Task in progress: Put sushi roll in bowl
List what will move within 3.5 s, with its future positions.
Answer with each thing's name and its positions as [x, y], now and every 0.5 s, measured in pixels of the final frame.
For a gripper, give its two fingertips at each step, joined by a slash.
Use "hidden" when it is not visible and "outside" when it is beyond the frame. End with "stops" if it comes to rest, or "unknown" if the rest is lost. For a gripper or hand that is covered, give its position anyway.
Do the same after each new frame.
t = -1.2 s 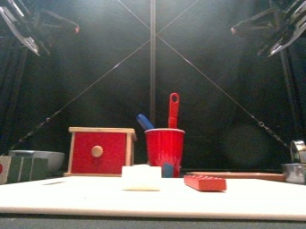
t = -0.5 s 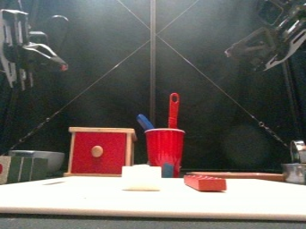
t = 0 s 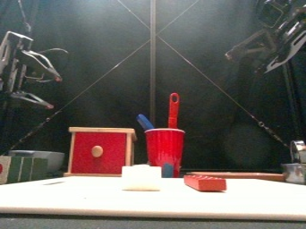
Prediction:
green toy sushi roll: [20, 169] [20, 169] [20, 169] [20, 169] [20, 169] [20, 169] [24, 160] [35, 128]
left gripper: [60, 80]/[52, 107] [67, 97]/[54, 123] [65, 108]/[49, 129] [50, 119]/[30, 136] [46, 134]/[20, 146] [42, 155]/[14, 159] [37, 161]/[18, 160] [50, 126]/[32, 126]
right gripper: [226, 55]/[229, 58] [226, 57]/[229, 61] [226, 59]/[229, 62] [226, 60]/[229, 63] [225, 60]/[228, 64] [225, 61]/[228, 64] stops

